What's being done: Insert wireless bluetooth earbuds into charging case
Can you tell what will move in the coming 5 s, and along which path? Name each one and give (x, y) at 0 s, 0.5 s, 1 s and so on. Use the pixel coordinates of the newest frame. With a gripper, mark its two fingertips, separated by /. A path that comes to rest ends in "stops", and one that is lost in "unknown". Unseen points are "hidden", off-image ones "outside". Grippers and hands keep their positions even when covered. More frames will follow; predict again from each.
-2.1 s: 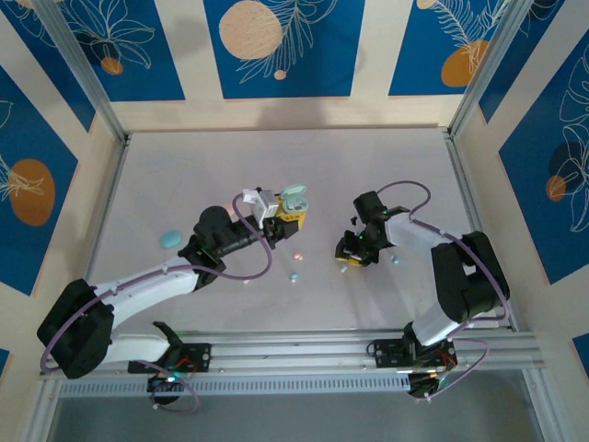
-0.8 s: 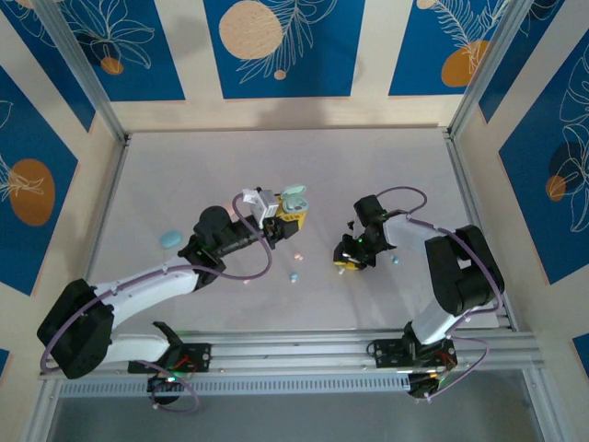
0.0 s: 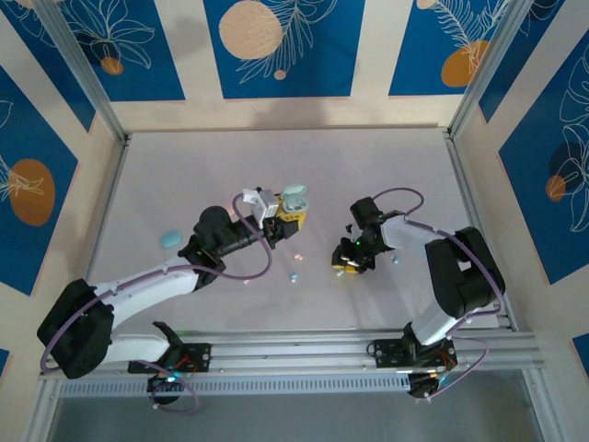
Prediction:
mint green charging case: (294, 198) (294, 198) (294, 198) (295, 200) (298, 205) (300, 210) stops
mint green earbud: (340, 273) (337, 273) (335, 274) (333, 264) (331, 239) (329, 215) (322, 216) (315, 218) (311, 219) stops
robot's left gripper: (297, 201)/(304, 211) (297, 201)/(304, 211) (297, 201)/(304, 211) (297, 201)/(304, 211) (299, 205)/(306, 214) (301, 211)/(308, 221) (303, 214)/(309, 224) stops
robot's right gripper: (341, 262)/(351, 265) (343, 264)/(350, 266) (339, 265)/(345, 267) (339, 265)/(344, 267) (339, 236)/(344, 238) (339, 201)/(344, 202) (327, 202)/(332, 202) (322, 204)/(328, 204) (320, 204)/(326, 205) stops

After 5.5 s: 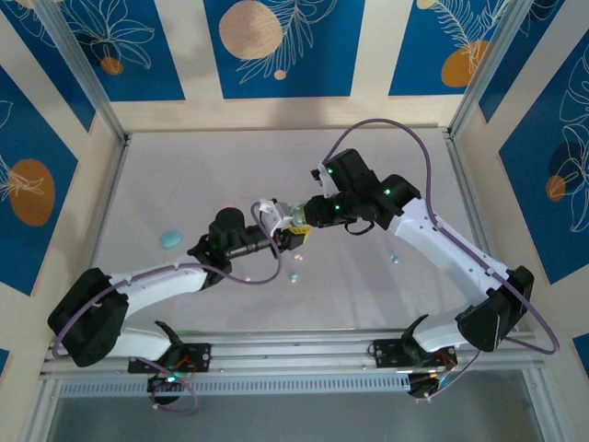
mint green charging case: (303, 214) (303, 213) (304, 213) (305, 213) (305, 215) (304, 212) (304, 209) (306, 205) (313, 201) (315, 205) (314, 208)
robot's left gripper: (304, 216)/(310, 226) (305, 215)/(311, 225) (305, 215)/(311, 225) (307, 214)/(313, 224) (306, 212)/(311, 223) (306, 208)/(312, 219) (309, 203)/(314, 214) (309, 202)/(315, 215) (304, 201)/(315, 220) (269, 197)/(287, 214) (247, 206)/(268, 217)
robot's right gripper: (314, 207)/(322, 206) (315, 207)/(324, 205) (319, 205)/(329, 204) (326, 182)/(341, 187) (309, 189)/(322, 194) (315, 197)/(325, 204) (305, 198)/(310, 205) (306, 199)/(308, 204) (313, 192)/(315, 197) (324, 198)/(327, 203) (311, 192)/(315, 197)

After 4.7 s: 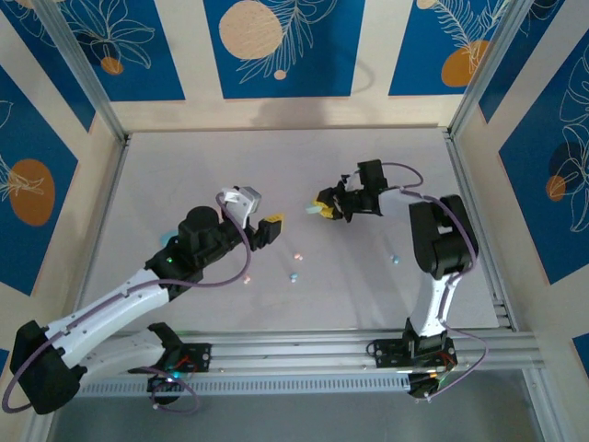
pink charging case: hidden hidden (231, 211) hidden hidden hidden hidden (231, 214) (257, 212) (276, 212) (279, 213)
robot's left gripper: (259, 199)/(280, 214) (239, 208)/(261, 217) (223, 206)/(244, 213) (220, 204)/(237, 217) (218, 208)/(233, 220) (218, 208)/(232, 220) (220, 210)/(231, 220) (224, 214)/(230, 220) (247, 201)/(253, 211) (271, 210)/(275, 221) (274, 211)/(277, 223)
robot's right gripper: (318, 200)/(322, 205) (311, 194)/(316, 199) (317, 197)/(327, 205) (332, 183)/(345, 191) (331, 188)/(345, 196) (331, 193)/(344, 202) (331, 194)/(344, 203) (331, 196)/(345, 204) (327, 191)/(336, 200) (300, 183)/(309, 189) (283, 198)/(295, 203)

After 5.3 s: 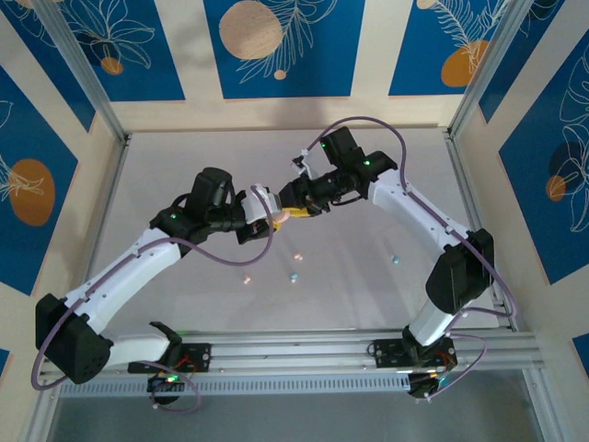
pink charging case: (280, 215) (284, 204) (288, 193) (289, 186) (288, 184) (288, 188) (290, 192) (292, 198) (292, 194) stops
robot's left gripper: (273, 211)/(277, 223) (272, 208)/(277, 226) (269, 192)/(282, 216) (278, 180)/(290, 200) (283, 179)/(292, 197) (286, 182)/(291, 191) (288, 188)/(292, 198) (290, 195)/(294, 205) (285, 191)/(296, 214) (285, 183)/(294, 202) (288, 185)/(296, 201)
robot's right gripper: (279, 204)/(289, 207) (282, 207)/(287, 209) (294, 185)/(296, 188) (293, 175)/(293, 179) (291, 172)/(292, 176) (290, 175)/(291, 180) (292, 183)/(295, 190) (294, 192)/(296, 197) (294, 183)/(295, 188) (293, 177)/(293, 182) (292, 177)/(292, 183)

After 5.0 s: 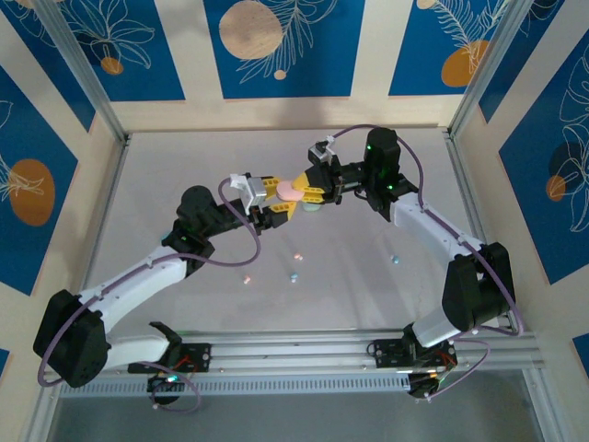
robot's left gripper: (288, 185)/(296, 201) (289, 184)/(297, 200) (289, 183)/(297, 199) (290, 184)/(297, 200) (290, 184)/(297, 200) (291, 184)/(298, 200) (291, 185)/(298, 199) (293, 188)/(299, 199) (296, 193)/(300, 204) (299, 197)/(303, 207) (300, 198)/(304, 207)
robot's right gripper: (292, 177)/(292, 183) (292, 178)/(292, 183) (292, 177)/(292, 182) (291, 177)/(291, 182) (291, 178)/(291, 183) (291, 178)/(292, 183) (292, 177)/(292, 182) (293, 179)/(293, 185) (305, 175)/(310, 183) (305, 199)/(317, 194) (307, 198)/(320, 192)

